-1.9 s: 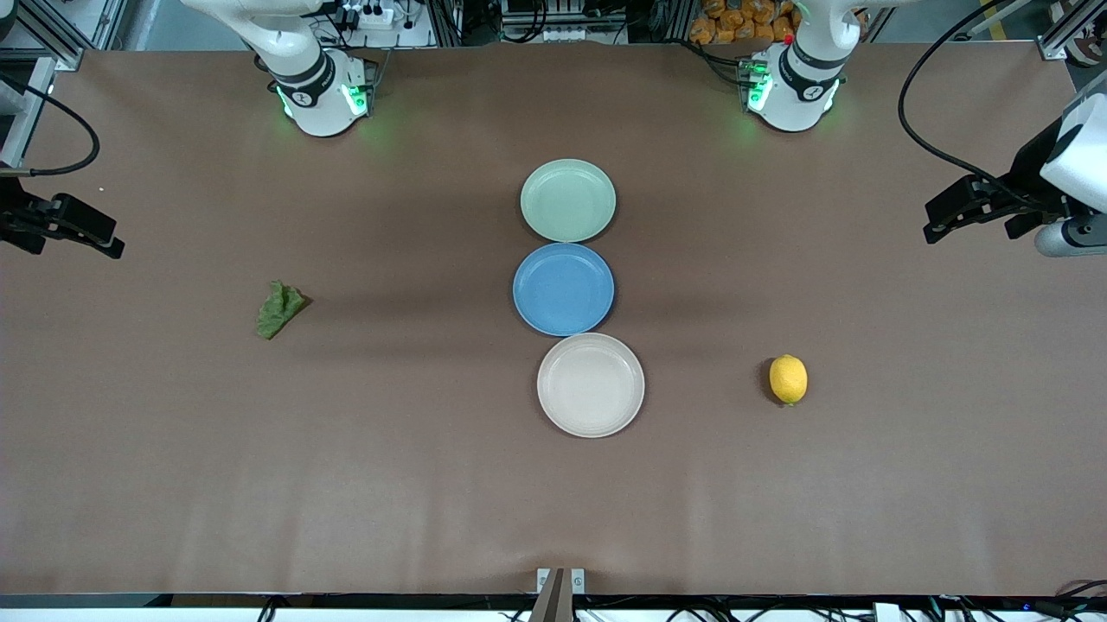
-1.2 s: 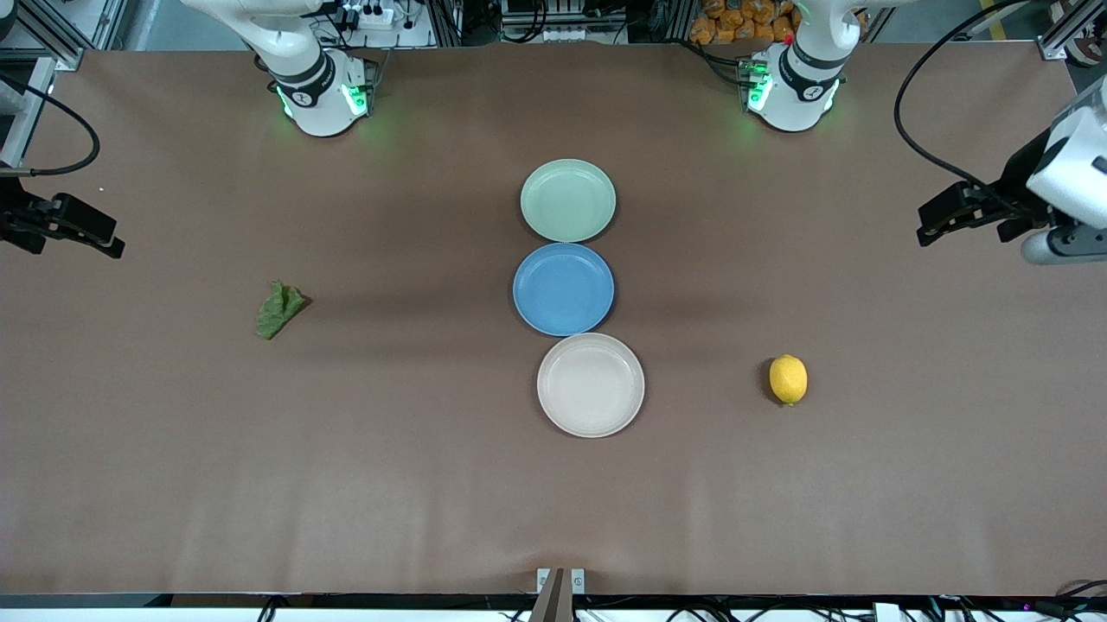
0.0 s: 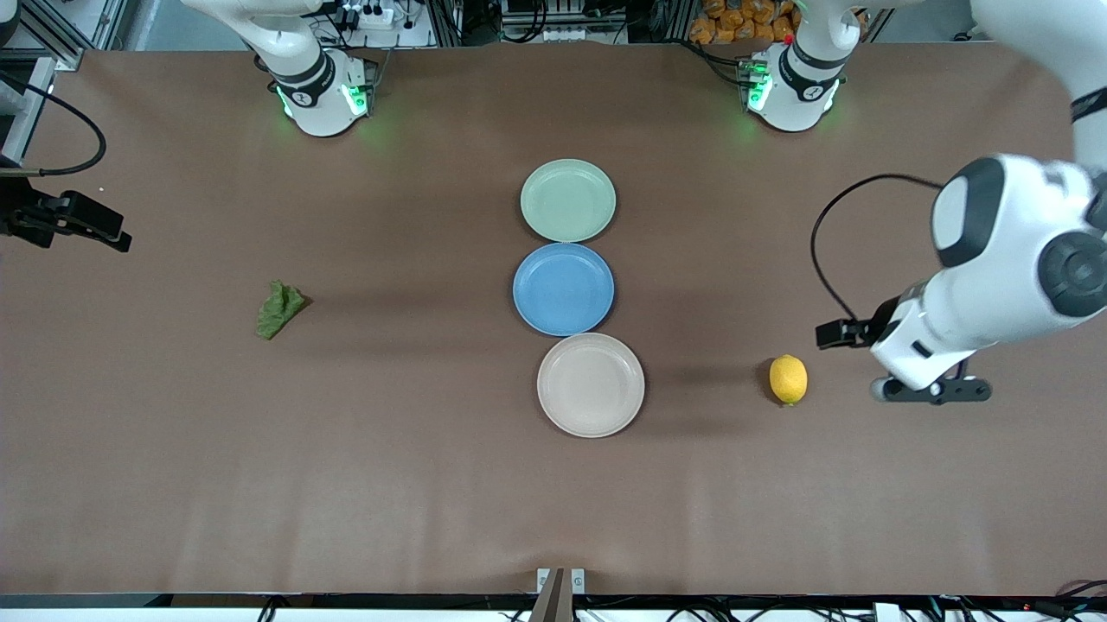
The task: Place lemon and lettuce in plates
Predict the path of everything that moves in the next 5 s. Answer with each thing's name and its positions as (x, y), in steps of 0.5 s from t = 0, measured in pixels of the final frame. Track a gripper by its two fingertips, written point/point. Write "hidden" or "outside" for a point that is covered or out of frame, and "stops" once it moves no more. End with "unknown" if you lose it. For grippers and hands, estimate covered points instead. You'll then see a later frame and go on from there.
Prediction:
green lettuce leaf: (280, 309) (280, 309) (280, 309) (280, 309) (280, 309) (280, 309) (280, 310) (279, 311) (303, 307) (332, 303) (381, 280)
robot's left gripper: (822, 345)/(881, 345) (805, 376)/(858, 375) (801, 399)/(854, 400) (787, 419)/(839, 421) (770, 429)/(820, 431) (760, 430)/(809, 433) (753, 421)/(800, 422) (760, 404)/(807, 408) (758, 394)/(805, 398) (760, 385)/(807, 389) (765, 387)/(797, 390)
robot's right gripper: (54, 241)/(126, 244) (59, 241)/(131, 244) (92, 262)/(158, 265) (152, 288)/(209, 290) (202, 303)/(252, 305) (239, 309)/(283, 311) (256, 309)/(297, 312) (261, 314)/(299, 317) (274, 310)/(281, 311) (315, 304)/(317, 304) (394, 287)/(396, 287)

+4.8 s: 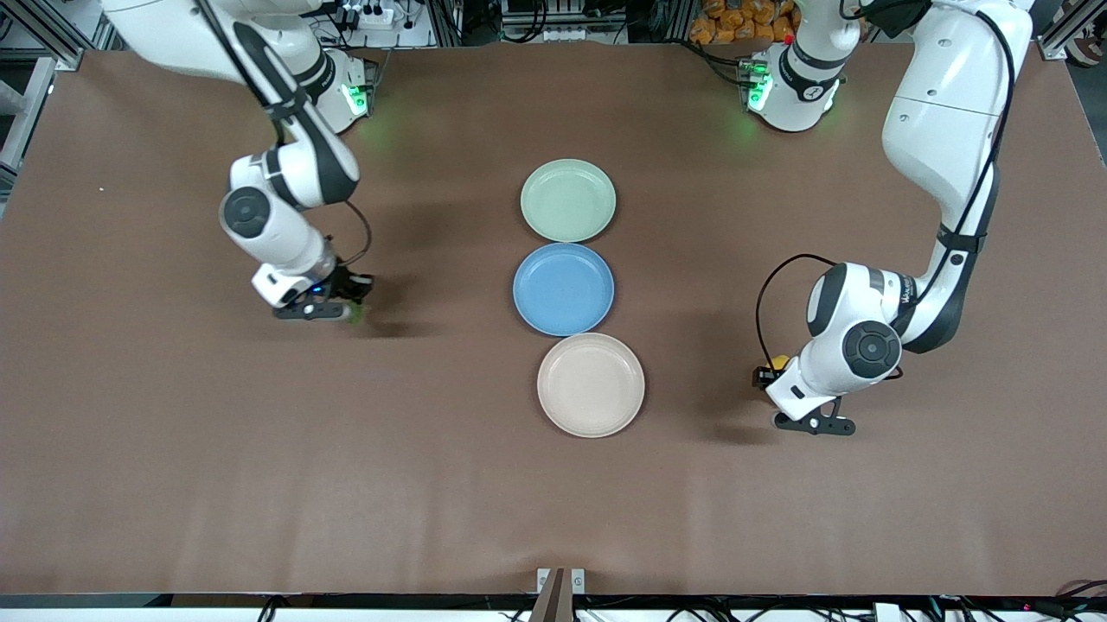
yellow lemon: (787, 378) (795, 369) (803, 359) (806, 345) (775, 314) (726, 290) hidden hidden hidden hidden hidden
green lettuce leaf: (348, 301) (418, 258) (488, 215) (546, 184) (567, 183) (568, 190) (564, 195) hidden hidden (564, 195) hidden
robot's left gripper: (763, 386)/(799, 389) (769, 388)/(802, 391) (796, 374)/(836, 377) (785, 354)/(826, 356) (765, 324)/(807, 325) (686, 291)/(726, 289) (610, 249)/(650, 245) (554, 231)/(591, 225) (528, 228)/(565, 221) (505, 210)/(541, 204) (510, 260)/(544, 252)
robot's right gripper: (357, 299)/(358, 299) (435, 263)/(437, 263) (501, 214)/(503, 214) (554, 179)/(555, 179) (572, 172)/(574, 172) (562, 177)/(583, 176) (531, 185)/(576, 187) (463, 201)/(509, 204) (377, 248)/(425, 247) (279, 285)/(330, 288) (252, 289)/(304, 292)

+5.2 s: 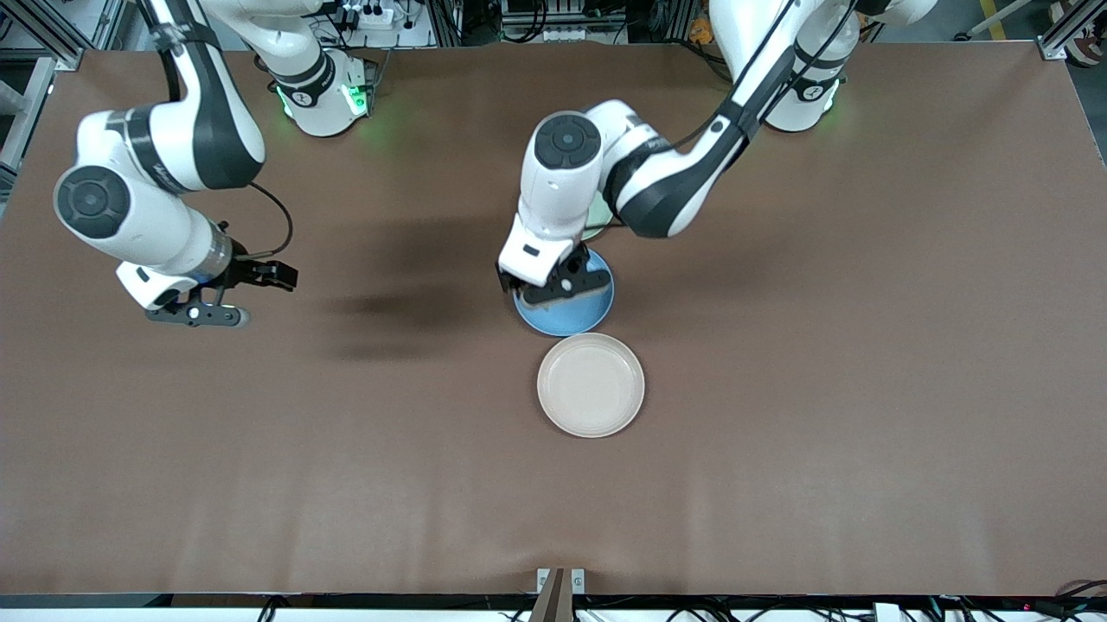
robot's left gripper: (519, 295)/(553, 287) (541, 354)/(573, 346) (555, 382)/(585, 375) (554, 391)/(594, 381) (599, 363)/(653, 347) (775, 299)/(837, 280) (854, 244)/(924, 228) (970, 191)/(1050, 178) (965, 171)/(1045, 161) (969, 179)/(1048, 170) (958, 203)/(1035, 193)
robot's right gripper: (235, 282)/(289, 285) (199, 284)/(256, 287) (178, 282)/(238, 285) (153, 274)/(216, 279) (132, 267)/(196, 272) (80, 236)/(151, 244) (42, 215)/(118, 225) (28, 204)/(106, 216) (28, 210)/(105, 221) (30, 229)/(106, 241) (34, 232)/(109, 243)

